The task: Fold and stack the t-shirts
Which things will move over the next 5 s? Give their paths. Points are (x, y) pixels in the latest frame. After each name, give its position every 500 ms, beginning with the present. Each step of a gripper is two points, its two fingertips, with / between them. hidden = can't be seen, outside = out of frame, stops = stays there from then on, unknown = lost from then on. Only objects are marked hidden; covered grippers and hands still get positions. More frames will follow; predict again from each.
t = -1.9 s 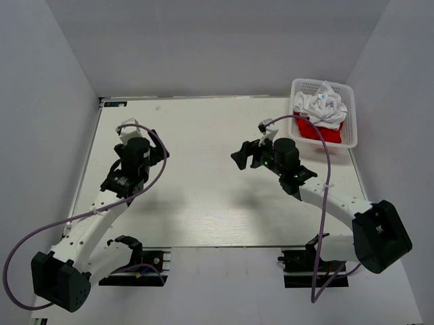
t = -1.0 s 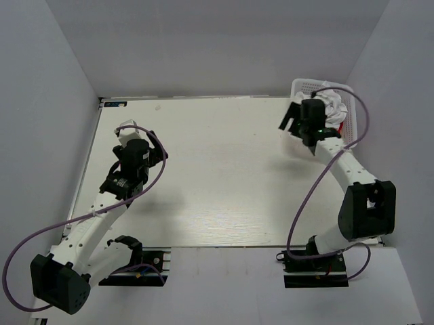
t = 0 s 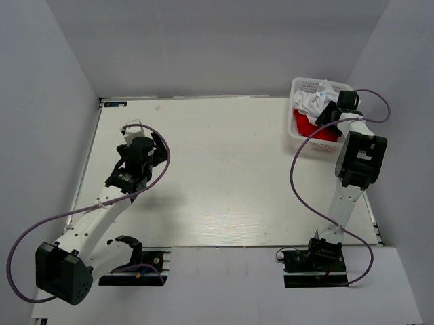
white t-shirt: (319, 104) (316, 98) (324, 61) (312, 47) (262, 59) (207, 105) (192, 145) (192, 147) (192, 147) (188, 143) (186, 142)
red t-shirt: (317, 125) (316, 120) (323, 97) (315, 83) (272, 84) (222, 115) (217, 144) (217, 145) (216, 142) (233, 106) (295, 76)
robot's right gripper: (320, 124)/(332, 132) (326, 112)/(328, 113) (355, 46)/(357, 47) (354, 6)/(356, 6) (298, 8)/(300, 7) (238, 65)/(240, 64) (205, 138)/(220, 125) (221, 143)/(238, 133) (222, 139)/(222, 139) (254, 32)/(254, 32) outside

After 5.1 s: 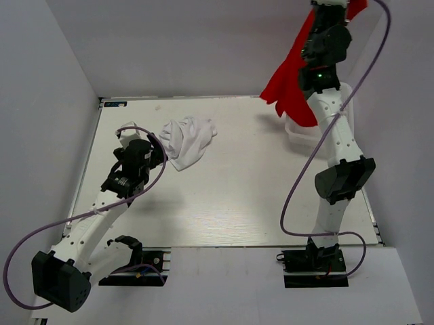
white t-shirt: (186, 142) (186, 142) (183, 142) (183, 142) (183, 142) (183, 140) (186, 122) (195, 123) (202, 117) (204, 100) (205, 159)
red t-shirt: (303, 73) (325, 93) (314, 113) stops
robot's left gripper: (139, 158)/(160, 149) (144, 153)/(165, 143) (134, 156)/(153, 143) (134, 165)/(149, 152) (146, 156)/(149, 153) (154, 148)/(154, 148) (116, 99)/(116, 99) (77, 93)/(77, 93) (111, 60)/(111, 60) (116, 109)/(116, 109) (130, 189)/(143, 171)
robot's right gripper: outside (345, 44)/(345, 44) (296, 85)/(317, 89) (215, 116)/(233, 108) (204, 132)/(221, 128) (207, 135)/(207, 135) (246, 92)/(246, 92) (294, 83)/(294, 83) (267, 56)/(267, 56) (275, 92)/(275, 92) (259, 162)/(279, 164)

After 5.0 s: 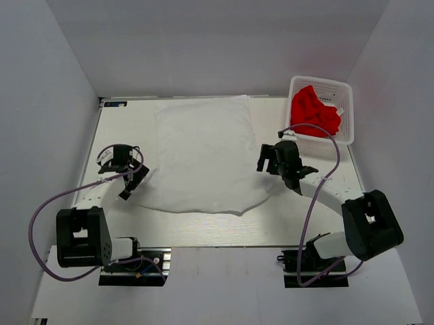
white t-shirt: (205, 158) (206, 160) (209, 160) (206, 167) (209, 163) (221, 159) (219, 156) (217, 151) (219, 152) (218, 168) (212, 176)
robot's left gripper: (130, 192)/(144, 175) (137, 178)/(151, 162) (146, 176)/(161, 161) (164, 121)/(178, 110) (153, 119)/(169, 108) (163, 162)/(180, 152) (168, 142)/(185, 133) (161, 123)/(178, 115) (172, 166)/(190, 158) (163, 186)/(181, 176) (147, 162)/(167, 152)
robot's right gripper: (259, 162)/(279, 164) (249, 148)/(268, 150) (243, 163)/(262, 165) (204, 228)/(216, 214) (211, 194)/(227, 184) (240, 170)/(259, 168) (245, 182)/(262, 175) (261, 172)/(281, 174) (260, 172)/(279, 176) (269, 193)/(289, 200) (261, 181)/(281, 184)

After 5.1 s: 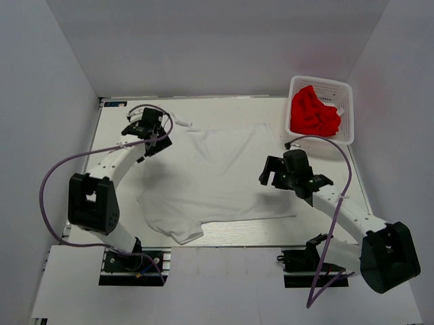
robot's left gripper: (144, 158)/(163, 147) (138, 160)/(149, 154) (147, 159)/(147, 159) (170, 152)/(170, 152) (177, 163)/(198, 160) (170, 151)/(187, 147) (179, 144)/(179, 144) (163, 143)/(163, 143) (113, 145)/(132, 142) (133, 147)/(153, 141) (151, 139)/(169, 133)
robot's right gripper: (260, 178)/(280, 181) (258, 178)/(277, 181) (257, 178)/(277, 181) (256, 177)/(275, 179) (255, 178)/(274, 180) (255, 180)/(274, 182) (255, 176)/(274, 178) (256, 175)/(275, 178) (257, 173)/(276, 175) (255, 172)/(275, 174) (253, 167)/(272, 167)

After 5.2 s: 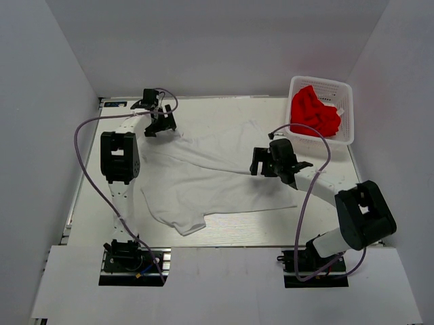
white t-shirt: (210, 174) (205, 166) (203, 162) (203, 164) (204, 155) (205, 142) (206, 142) (207, 142) (207, 144) (205, 147) (203, 149)
robot's left gripper: (156, 135)/(173, 130) (160, 113)/(177, 109) (155, 105)/(174, 99) (156, 182)/(174, 173) (158, 170)/(176, 160) (160, 151)/(177, 142) (147, 161)/(165, 150) (153, 166)/(170, 155) stops
robot's right gripper: (251, 168)/(270, 169) (249, 160)/(268, 160) (247, 157)/(266, 157) (227, 176)/(245, 171) (239, 167)/(259, 168) (230, 154)/(248, 149) (178, 197)/(187, 179) (168, 208)/(175, 193) (178, 199)/(178, 199) (169, 216)/(175, 202) (187, 196)/(202, 183)

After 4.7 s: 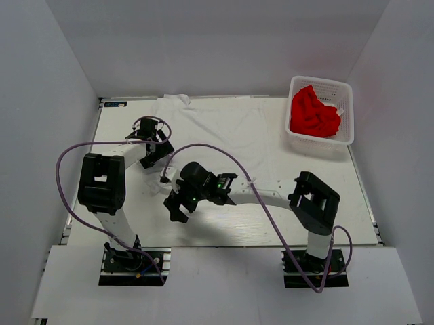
robot's left gripper: (153, 164)/(170, 153) (150, 164)/(168, 153) (146, 202)/(163, 188) (153, 199)/(170, 186) (149, 211)/(165, 196) (144, 218)/(161, 203) (149, 225)/(160, 214) (158, 215)/(158, 215) (154, 214)/(154, 214) (156, 190)/(156, 190) (157, 152)/(157, 152)
robot's right gripper: (171, 218)/(179, 200) (212, 178)/(230, 172) (234, 177)/(253, 178) (238, 173)/(257, 175) (239, 174)/(257, 174) (250, 163)/(269, 167) (264, 165)/(283, 172) (268, 179)/(285, 186) (272, 188)/(273, 189) (270, 184)/(270, 184) (266, 157)/(266, 157)

